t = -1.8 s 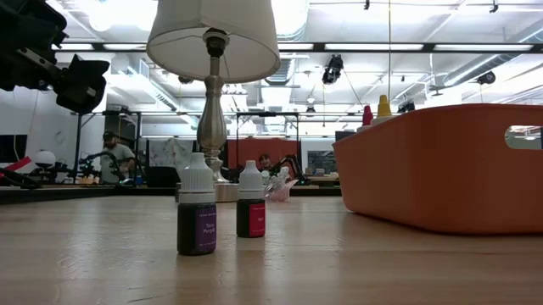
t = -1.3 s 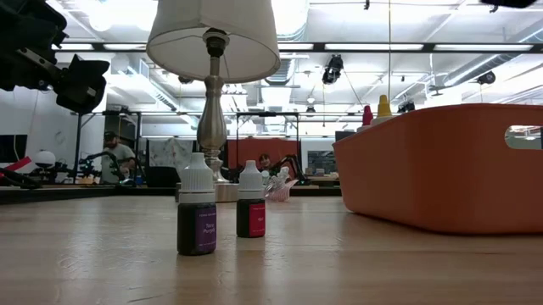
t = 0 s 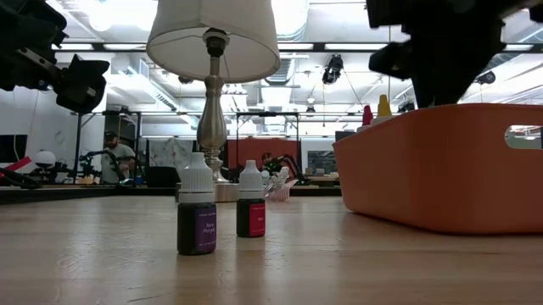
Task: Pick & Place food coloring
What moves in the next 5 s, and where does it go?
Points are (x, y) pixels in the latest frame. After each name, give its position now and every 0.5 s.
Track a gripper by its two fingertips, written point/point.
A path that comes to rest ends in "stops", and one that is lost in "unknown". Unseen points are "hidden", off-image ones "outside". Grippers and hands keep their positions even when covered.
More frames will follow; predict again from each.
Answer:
robot's right gripper: (437, 120)/(429, 121) (440, 166)/(432, 166) (440, 182)/(432, 181) (444, 182)/(426, 180) (434, 146)/(411, 147) (424, 60)/(400, 75) outside/(445, 17) outside outside (284, 25)/(262, 55) (282, 107)/(259, 119)

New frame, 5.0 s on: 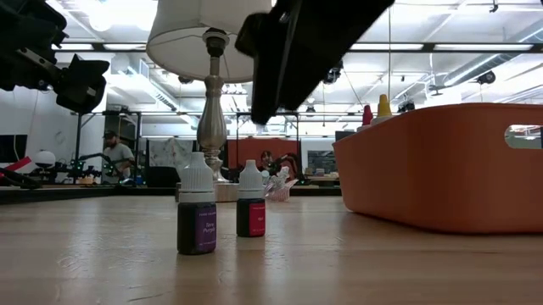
red-label food coloring bottle: (251, 201) (251, 201) (251, 201) (250, 200) (254, 187) (292, 144) (340, 94) (387, 45) (439, 78) (482, 121) hidden
robot's right gripper: (282, 107)/(259, 119) (257, 182)/(240, 177) (261, 198)/(244, 190) (255, 195)/(245, 191) (251, 192)/(248, 190) (263, 101)/(258, 104) (290, 39)/(286, 46) (377, 31)/(370, 39) (458, 56)/(447, 63) (490, 126)/(477, 128) (477, 149)/(463, 150)

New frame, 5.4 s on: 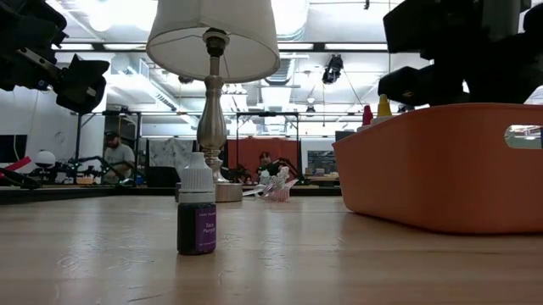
robot's right gripper: (466, 161)/(453, 162) (467, 177)/(454, 176) (469, 178)/(449, 177) (461, 147)/(436, 149) (456, 74)/(425, 92) outside/(405, 23) outside outside (271, 12)/(229, 57) (219, 139)/(187, 141) (201, 177)/(172, 163)

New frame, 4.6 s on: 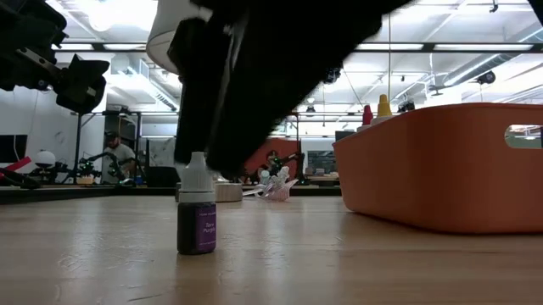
purple-label food coloring bottle: (197, 206) (197, 206) (197, 206) (197, 206) (197, 206) (226, 146) (280, 23) (372, 39) (458, 68) (495, 106) hidden
robot's right gripper: (219, 165)/(186, 157) (205, 184)/(175, 168) (206, 195)/(181, 179) (196, 190)/(183, 181) (192, 187)/(186, 183) (228, 142)/(222, 142) (275, 8)/(269, 15) (365, 26)/(358, 31) (454, 57)/(445, 62) (503, 113)/(491, 115) (509, 158)/(497, 159)

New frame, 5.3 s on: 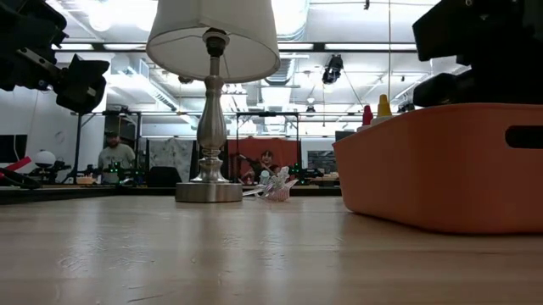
robot's right gripper: (514, 174)/(502, 174) (520, 174)/(492, 174) (507, 124)/(470, 132) outside/(454, 36) outside outside outside outside outside outside outside

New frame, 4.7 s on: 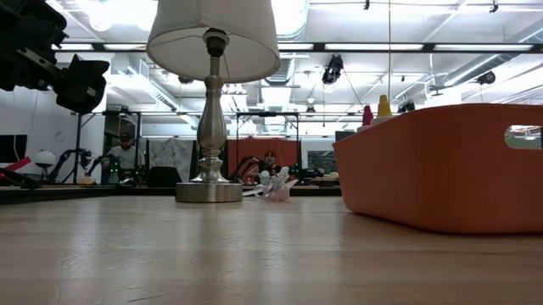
tan-label food coloring bottle: hidden hidden hidden hidden hidden hidden hidden hidden hidden (515, 18) (463, 55)
robot's right gripper: outside outside outside outside outside outside outside outside outside outside (483, 67)/(472, 71)

